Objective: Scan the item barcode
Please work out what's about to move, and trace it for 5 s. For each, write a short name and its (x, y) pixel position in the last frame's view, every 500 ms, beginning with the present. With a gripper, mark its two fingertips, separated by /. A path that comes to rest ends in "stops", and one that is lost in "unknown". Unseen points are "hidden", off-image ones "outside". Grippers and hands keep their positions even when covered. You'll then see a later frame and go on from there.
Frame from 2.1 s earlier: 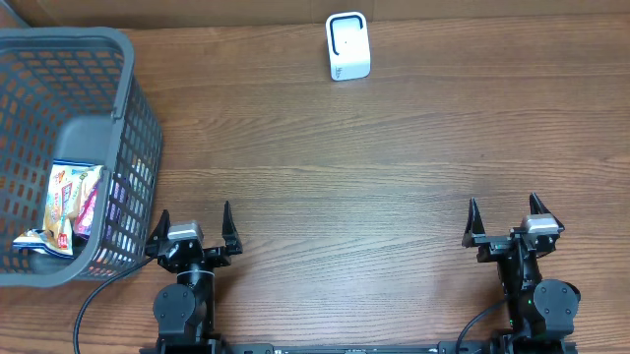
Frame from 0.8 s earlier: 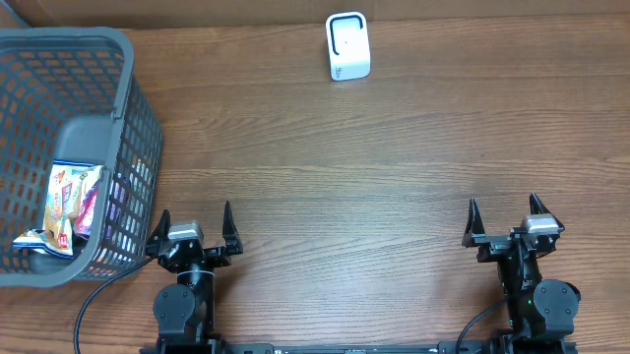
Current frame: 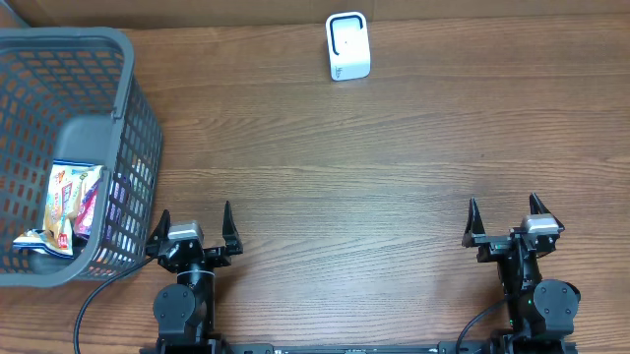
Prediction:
pink and purple packet: (99, 206) (99, 206) (99, 206) (99, 206) (99, 206) (99, 206) (99, 206) (99, 206) (99, 209) (68, 151) (69, 79)
robot's left gripper: (171, 211)/(223, 205) (171, 211)/(223, 205) (199, 204)/(246, 206) (184, 189)/(242, 204) (144, 126)/(214, 128) outside/(25, 89) (26, 179)/(69, 136) (71, 214)/(111, 176) (97, 220)/(123, 195) (109, 202)/(109, 202) (16, 75)/(16, 74)

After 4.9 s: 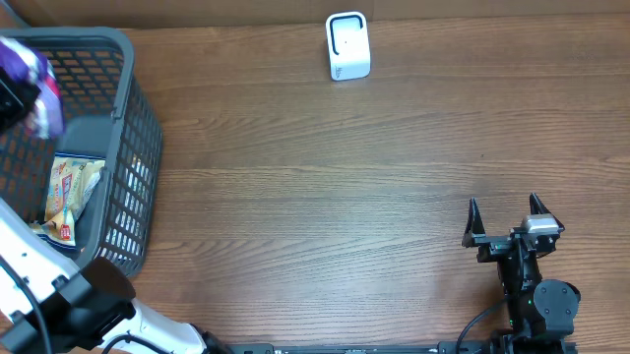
pink and purple packet: (33, 87) (169, 57) (335, 177) (348, 210) stops
yellow bag with blue edges: (65, 200) (65, 200) (65, 200) (65, 200) (65, 200) (65, 200) (65, 200) (65, 200) (72, 187) (110, 122) (183, 138)
robot's left gripper: (31, 93)/(31, 93) (173, 65)/(173, 65) (339, 169)/(339, 169) (306, 162)/(356, 166) (28, 105)/(90, 67) (14, 200)/(66, 160) (49, 210)/(97, 188) (64, 218)/(109, 201) (85, 216)/(85, 216) (36, 104)/(37, 104) (220, 123)/(220, 123)

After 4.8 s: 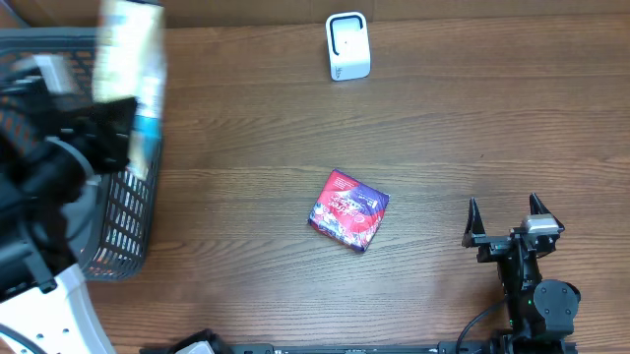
yellow bag with blue edges: (132, 84) (260, 220) (282, 248) stops
white tube with gold cap: (125, 208) (125, 208) (125, 208) hidden (125, 208) (125, 208) (125, 208) (125, 208) (126, 207) (122, 196) (113, 183)
robot's left gripper: (141, 104)/(141, 104) (271, 183)/(271, 183) (248, 157)/(283, 152) (237, 168)/(290, 160) (219, 170)/(273, 158) outside (14, 180)/(52, 139) (83, 203)/(116, 172) (121, 208)/(149, 189) (119, 202)/(119, 202) (56, 138)/(76, 123)

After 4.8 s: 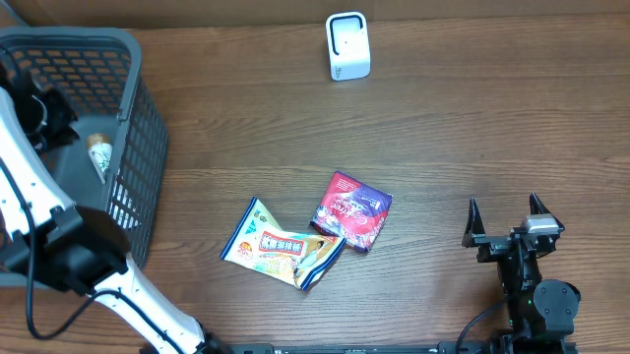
white tube with gold cap: (112, 183) (113, 184) (114, 184) (101, 159) (68, 94) (235, 90) (396, 161) (428, 187) stops
robot's left gripper: (78, 141)/(78, 141) (70, 172)/(112, 141) (98, 191)/(130, 168) (116, 189)/(117, 188) (55, 85)/(56, 84) (245, 80)/(246, 79) (416, 164)/(417, 165) (418, 170)/(433, 170) (368, 72)/(396, 69) (82, 31)/(130, 2) (1, 175)/(41, 125)

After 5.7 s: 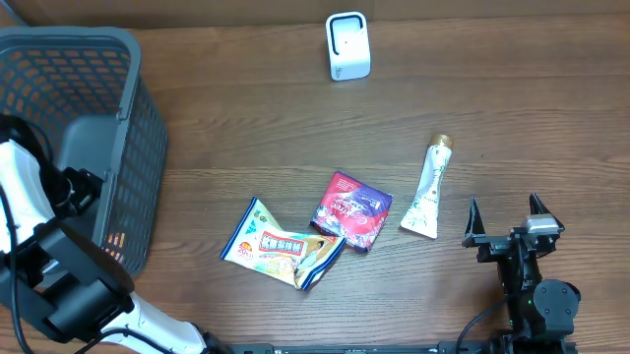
small orange and white pack: (110, 249) (107, 250) (80, 223) (80, 99) (222, 115) (393, 176) (400, 178) stops
robot's left gripper: (71, 240)/(104, 205) (104, 262)/(130, 235) (96, 233)/(97, 233) (55, 84)/(55, 84) (288, 85)/(288, 85) (402, 168)/(405, 169) (385, 166)/(419, 175) (324, 89)/(377, 91) (192, 77)/(199, 76) (154, 108)/(154, 108) (137, 98)/(137, 98)

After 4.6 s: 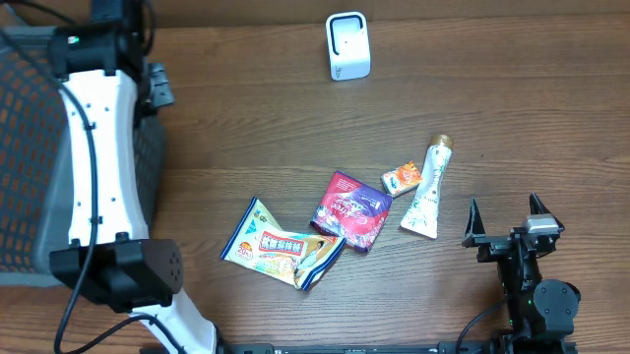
robot's left gripper: (142, 110)/(142, 110) (134, 87)/(134, 87) (134, 74)/(190, 52) stops
robot's right gripper: (472, 200)/(528, 196) (472, 200)/(528, 196) (472, 200)/(528, 196) (472, 200)/(528, 196) (426, 237)/(472, 197) (449, 235)/(504, 183) (439, 164)/(463, 147) (416, 161)/(456, 182) (416, 162)/(456, 183) (416, 162)/(456, 183) (413, 154)/(451, 175)

